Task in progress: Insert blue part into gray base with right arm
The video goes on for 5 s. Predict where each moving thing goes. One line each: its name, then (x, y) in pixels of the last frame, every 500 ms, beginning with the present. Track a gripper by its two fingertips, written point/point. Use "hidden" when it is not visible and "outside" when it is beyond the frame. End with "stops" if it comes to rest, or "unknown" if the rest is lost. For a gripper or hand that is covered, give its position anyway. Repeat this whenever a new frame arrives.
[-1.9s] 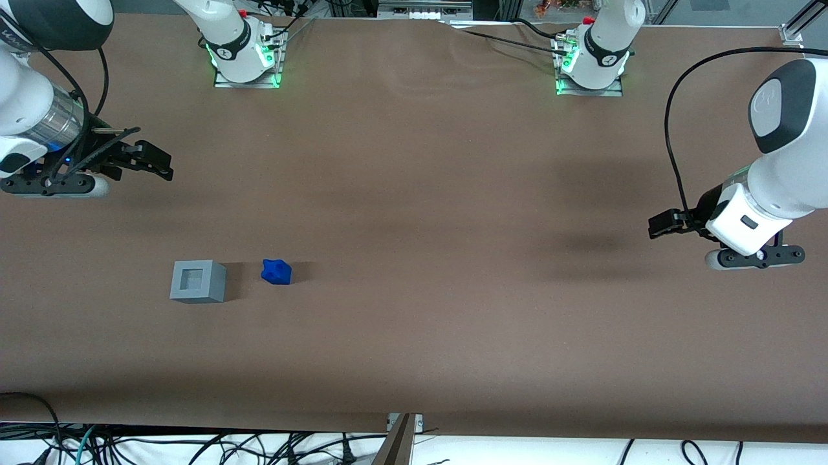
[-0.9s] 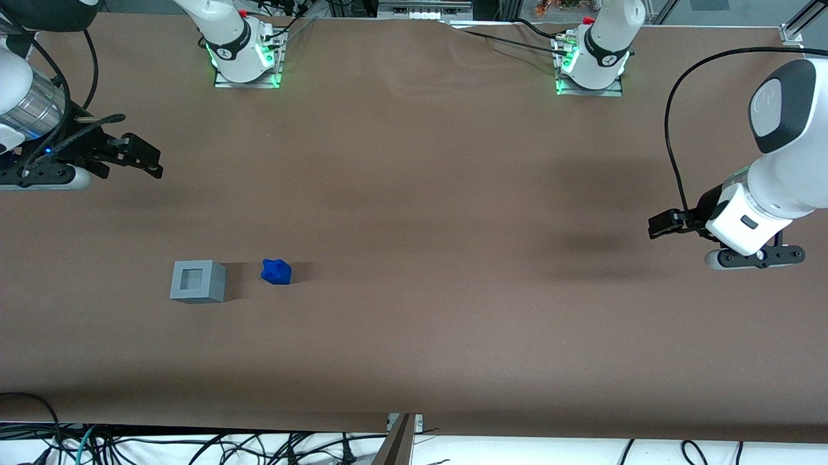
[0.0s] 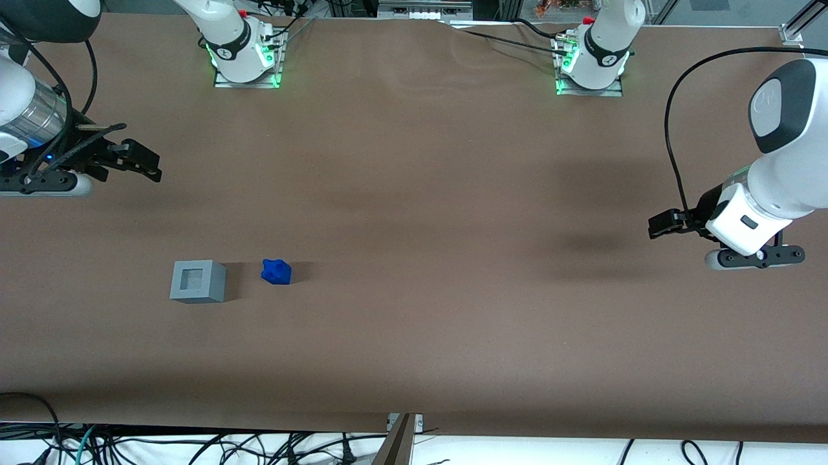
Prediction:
blue part: (276, 271) (276, 271) (276, 271) (276, 271) (276, 271) (275, 273) (259, 275) (219, 273) (179, 271) (182, 278) (184, 279)
gripper: (108, 178)/(156, 178) (124, 190)/(170, 190) (209, 235)/(247, 238) (249, 263)/(283, 264) (255, 264)/(289, 267) (260, 269)/(288, 273) (251, 268)/(269, 271) (168, 264)/(190, 262) (162, 271)/(183, 268) (168, 278)/(189, 276) (170, 278)/(190, 276)

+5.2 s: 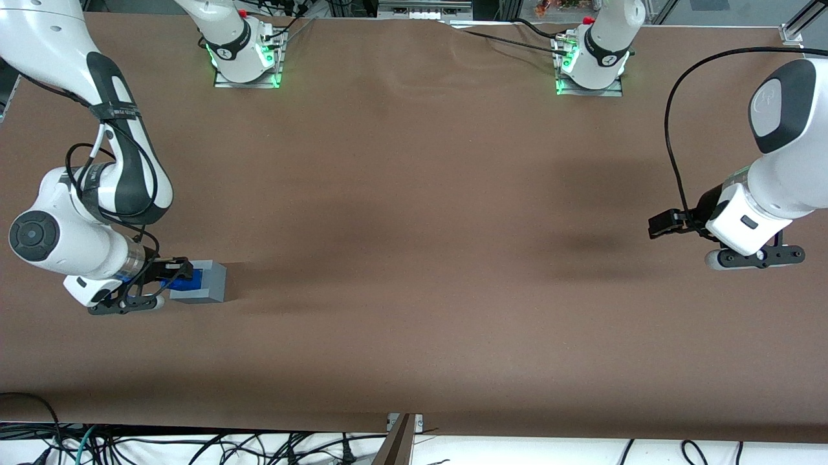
gripper: (169, 279)/(189, 277) (169, 279)/(189, 277) (170, 279)/(190, 277) (171, 283)/(190, 281) (171, 284)/(191, 282) (170, 281)/(190, 280) (170, 278)/(190, 277) (171, 273)/(191, 272) (174, 276)/(193, 275) (170, 280)/(203, 279) (132, 262)/(173, 261)

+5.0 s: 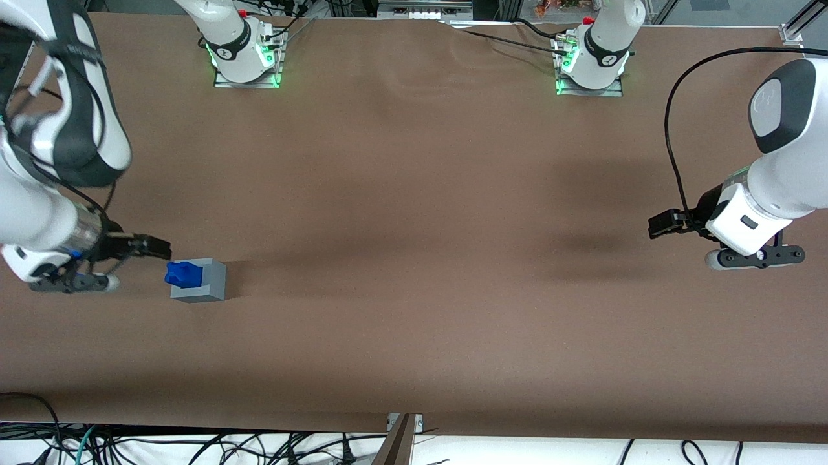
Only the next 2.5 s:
gripper: (127, 257)/(169, 257) (95, 190)/(142, 190) (95, 178)/(142, 178) (95, 176)/(143, 175) stops

